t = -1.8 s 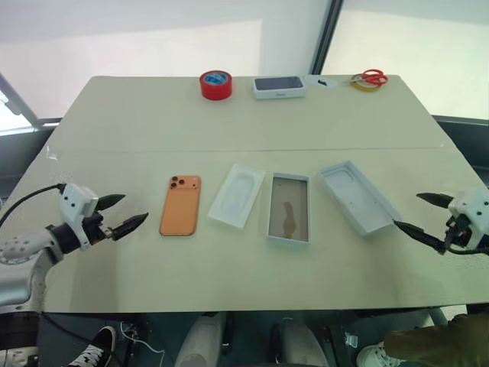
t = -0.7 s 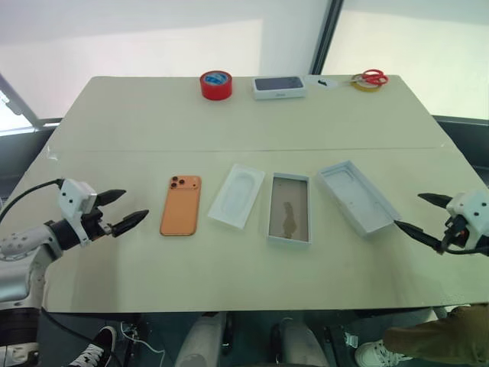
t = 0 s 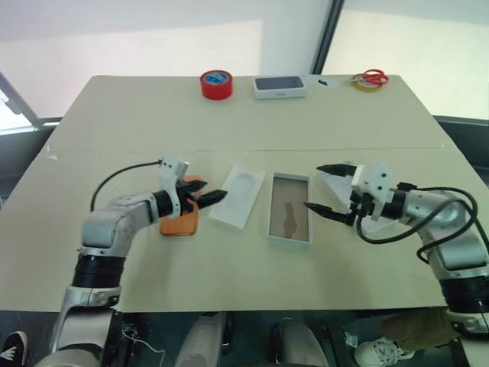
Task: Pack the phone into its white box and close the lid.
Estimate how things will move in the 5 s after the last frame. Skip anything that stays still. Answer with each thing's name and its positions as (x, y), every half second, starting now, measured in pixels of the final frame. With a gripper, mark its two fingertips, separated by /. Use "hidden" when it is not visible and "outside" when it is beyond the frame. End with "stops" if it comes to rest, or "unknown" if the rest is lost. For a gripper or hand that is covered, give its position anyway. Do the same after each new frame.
white insert tray: (237, 196) (240, 196) (244, 197) (244, 194) (243, 187) (246, 175) (250, 171) (254, 177) (260, 184) (261, 190) (262, 191)
white box base with brown interior: (290, 208) (290, 208) (290, 208) (289, 208) (287, 208) (277, 201) (266, 194) stops
left gripper: (208, 183)/(228, 192) (220, 191)/(233, 195) (233, 199)/(237, 199) (233, 199)/(236, 196) (230, 193)/(232, 191) (230, 183)/(232, 181) (234, 179)/(236, 178) (239, 184)/(241, 183) (245, 191)/(246, 189) (245, 188)/(248, 184) (208, 179)/(217, 183)
right gripper: (316, 168)/(303, 203) (314, 168)/(301, 203) (312, 168)/(298, 203) (303, 187)/(293, 214) (289, 219)/(284, 233) (271, 231)/(270, 236) (260, 215)/(260, 229) (286, 197)/(282, 215) (303, 185)/(297, 202) (295, 186)/(290, 199) (268, 200)/(267, 205)

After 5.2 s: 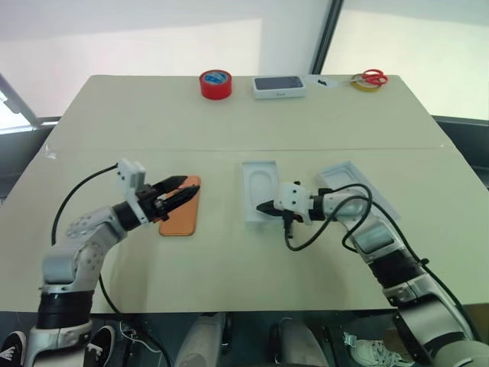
orange phone: (181, 205) (175, 207) (173, 207) (173, 207) (174, 207) (178, 207) (177, 205) (177, 204) (176, 203) (179, 198) (179, 192)
left gripper: (188, 176)/(200, 186) (184, 193)/(197, 205) (167, 206)/(174, 208) (157, 209)/(161, 206) (163, 213)/(168, 209) (170, 213)/(176, 209) (181, 213)/(186, 208) (192, 213)/(196, 208) (188, 212)/(193, 207) (188, 211)/(191, 207) (189, 204)/(192, 201)
right gripper: (257, 206)/(256, 209) (252, 200)/(252, 202) (214, 196)/(214, 198) (188, 203)/(188, 207) (191, 203)/(191, 209) (194, 202)/(194, 208) (194, 201)/(195, 208) (195, 201)/(196, 207) (195, 201)/(196, 207) (201, 200)/(202, 210) (219, 198)/(220, 217)

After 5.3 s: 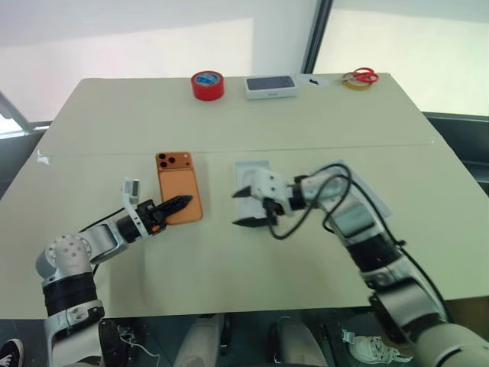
orange phone: (179, 187) (191, 184) (197, 187) (198, 180) (211, 184) (226, 197) (231, 204) (237, 205) (247, 207) (251, 209) (251, 211)
white insert tray: (254, 190) (256, 190) (257, 191) (249, 204) (247, 211) (250, 211) (251, 211) (251, 211) (251, 211) hidden hidden
white box base with brown interior: (254, 193) (256, 193) (257, 194) (249, 207) (247, 213) (250, 213) stops
left gripper: (189, 200)/(193, 197) (202, 197)/(205, 193) (207, 200)/(211, 196) (209, 192)/(212, 189) (220, 197)/(224, 194) (234, 210)/(238, 207) (241, 212)/(246, 209) (248, 212)/(253, 209) (254, 217)/(259, 214) (238, 212)/(243, 210) (210, 201)/(213, 199)
right gripper: (231, 196)/(231, 222) (257, 214)/(258, 234) (258, 219)/(259, 226) (249, 235)/(249, 239) (258, 215)/(256, 239) (285, 191)/(280, 227) (295, 187)/(288, 222) (291, 187)/(284, 222) (287, 186)/(281, 221) (285, 190)/(281, 214) (284, 199)/(282, 206)

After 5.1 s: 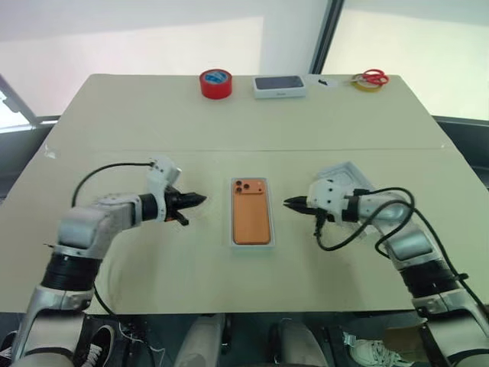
orange phone: (251, 212) (270, 211) (296, 209) (303, 209) (306, 209) (306, 208) (303, 207) (300, 206) stops
white box base with brown interior: (251, 213) (271, 213) (297, 211) (304, 211) (307, 211) (307, 211) (304, 209) (300, 208) stops
white box lid with orange phone picture: (358, 199) (361, 199) (366, 201) (367, 201) (367, 201) (366, 201) (361, 198) (356, 197) (347, 159) (305, 140) (261, 186)
left gripper: (205, 199)/(207, 197) (248, 220)/(249, 221) (275, 216)/(276, 218) (271, 207)/(274, 213) (260, 197)/(266, 210) (226, 191)/(234, 222) (217, 199)/(221, 235) (215, 201)/(219, 240) (220, 201)/(225, 225) (231, 207)/(232, 209) (242, 211)/(242, 213)
right gripper: (283, 201)/(283, 204) (292, 206)/(291, 207) (318, 214)/(317, 216) (332, 201)/(327, 210) (343, 181)/(333, 199) (353, 194)/(335, 215) (346, 214)/(336, 224) (345, 219)/(341, 222) (336, 180)/(334, 182) (295, 164)/(293, 164) (260, 206)/(258, 205)

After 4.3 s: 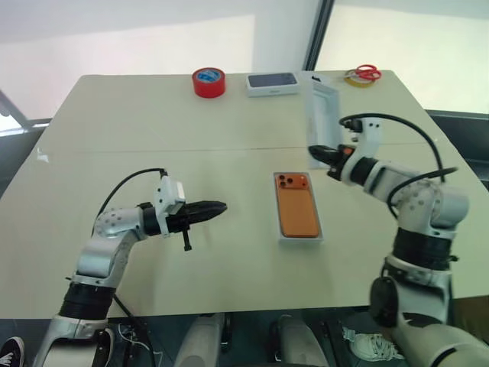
white box base with brown interior: (299, 208) (299, 208) (299, 208) (303, 209) (306, 209) (306, 209) (307, 209) (308, 209) (309, 209) hidden hidden
white box lid with orange phone picture: (322, 122) (279, 168) (258, 196) (282, 199) (294, 202) (298, 204) (303, 204) (307, 205) (308, 207) (309, 209) (310, 210)
left gripper: (227, 205)/(228, 207) (237, 209)/(238, 211) (250, 211)/(251, 213) (271, 207)/(272, 208) (272, 202)/(272, 204) (270, 203)/(270, 205) (278, 206)/(278, 209) (283, 208)/(283, 210) (286, 205)/(287, 206) (298, 207)/(299, 209) (242, 196)/(251, 210)
right gripper: (309, 148)/(307, 148) (274, 189)/(272, 188) (258, 211)/(256, 209) (289, 201)/(287, 200) (319, 189)/(318, 190) (328, 188)/(327, 190) (328, 195)/(328, 197) (329, 200)/(329, 202) (325, 204)/(325, 207) (314, 216)/(314, 219) (333, 202)/(325, 220)

